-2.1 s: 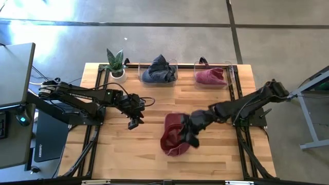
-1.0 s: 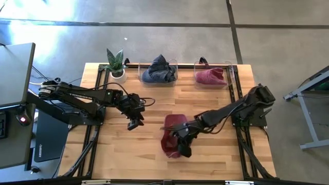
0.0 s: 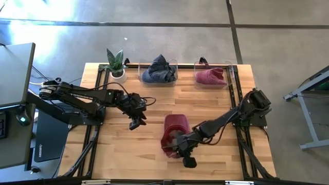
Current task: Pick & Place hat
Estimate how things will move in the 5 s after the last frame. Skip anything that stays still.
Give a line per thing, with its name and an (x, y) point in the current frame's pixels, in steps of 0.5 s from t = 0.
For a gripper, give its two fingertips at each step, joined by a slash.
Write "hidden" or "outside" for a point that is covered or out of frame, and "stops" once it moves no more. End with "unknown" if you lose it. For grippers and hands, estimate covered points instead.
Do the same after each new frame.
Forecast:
maroon baseball cap: (175, 136) (175, 136) (176, 137) (178, 142) (184, 136) (185, 135) (186, 135) (180, 133) (179, 132) (178, 130) (178, 124)
robot's left gripper: (146, 120)/(146, 125) (147, 120)/(147, 125) (146, 121)/(146, 126) (149, 120)/(149, 125) (148, 120)/(148, 125) (149, 120)/(148, 125) (150, 119)/(150, 124) (150, 119)/(150, 124) (150, 118)/(151, 123) (163, 117)/(163, 120) (170, 124)/(173, 126)
robot's right gripper: (177, 158)/(177, 158) (175, 156)/(175, 153) (177, 157)/(176, 154) (175, 150)/(175, 150) (183, 130)/(184, 130) (185, 133)/(187, 131) (183, 147)/(183, 147) (180, 130)/(180, 130) (198, 147)/(202, 141) (187, 137)/(189, 136) (185, 127)/(186, 127)

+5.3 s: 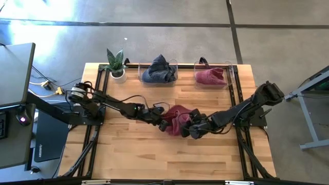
maroon baseball cap: (177, 120) (175, 120) (174, 120) (172, 120) (172, 121) (181, 126) (184, 126) (183, 126) (182, 126) (182, 134) (177, 137)
robot's left gripper: (167, 121)/(170, 124) (154, 116)/(158, 118) (165, 121)/(168, 125) (156, 116)/(160, 120) (165, 126)/(168, 131) (191, 132)/(193, 136) (177, 123)/(178, 129) (162, 140)/(163, 147) (156, 136)/(158, 143) (163, 132)/(164, 139) (168, 123)/(168, 129)
robot's right gripper: (184, 124)/(184, 123) (184, 132)/(184, 131) (185, 134)/(186, 133) (199, 142)/(201, 138) (183, 142)/(186, 139) (193, 143)/(195, 140) (194, 153)/(195, 148) (188, 148)/(187, 141) (185, 145)/(183, 138) (188, 147)/(187, 146) (195, 146)/(194, 145)

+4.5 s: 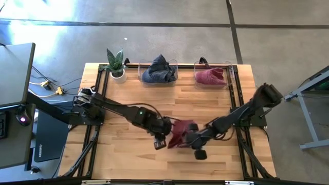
maroon baseball cap: (182, 134) (177, 137) (172, 140) (175, 145) (179, 143) (179, 143) (179, 144) (181, 129) (204, 86) (210, 74) (210, 72)
robot's left gripper: (163, 132)/(164, 139) (168, 123)/(168, 129) (162, 126)/(162, 133) (159, 131)/(159, 138) (156, 136)/(156, 143) (158, 154)/(158, 160) (159, 147)/(159, 152) (157, 137)/(157, 144) (159, 108)/(159, 114) (158, 75)/(158, 80) (153, 67)/(153, 72)
robot's right gripper: (188, 147)/(187, 146) (195, 146)/(194, 145) (183, 150)/(182, 149) (178, 137)/(178, 135) (187, 129)/(189, 122) (185, 133)/(186, 131) (179, 139)/(179, 136) (181, 132)/(181, 132) (198, 80)/(198, 80) (212, 61)/(212, 61) (215, 53)/(215, 54)

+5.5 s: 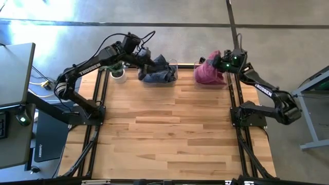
robot's right gripper: (207, 61)/(207, 61) (210, 67)/(211, 68) (215, 62)/(218, 62) (216, 81)/(217, 81) (223, 84)/(223, 84) (209, 57)/(209, 57) (218, 67)/(218, 67) (221, 70)/(221, 70) (211, 78)/(211, 78) (215, 81)/(215, 81) (223, 83)/(223, 83)

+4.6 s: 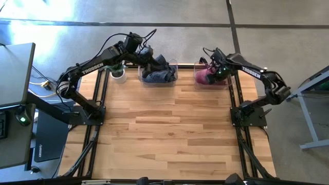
robot's left gripper: (161, 65)/(161, 70) (161, 65)/(161, 70) (161, 65)/(161, 70) (161, 65)/(161, 70) (161, 67)/(161, 71) (161, 67)/(162, 71) (168, 62)/(170, 64) (173, 68)/(175, 71) (170, 69)/(172, 71) (155, 68)/(158, 71) (148, 79)/(151, 84)
robot's right gripper: (216, 81)/(216, 81) (222, 83)/(222, 83) (219, 84)/(219, 84) (217, 78)/(217, 78) (217, 76)/(218, 76) (203, 81)/(203, 81) (208, 103)/(208, 103) (210, 112)/(210, 112) (207, 108)/(207, 108) (207, 108)/(207, 108) (209, 93)/(209, 93)

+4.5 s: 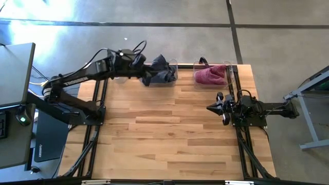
robot's left gripper: (155, 68)/(158, 71) (148, 79)/(151, 84) (151, 91)/(152, 96) (141, 87)/(141, 92) (125, 89)/(125, 95) (130, 98)/(131, 104) (131, 103)/(131, 109) (131, 103)/(131, 109) (131, 103)/(131, 109) (132, 105)/(132, 109) (133, 108)/(133, 108)
robot's right gripper: (207, 108)/(207, 108) (209, 93)/(209, 93) stops

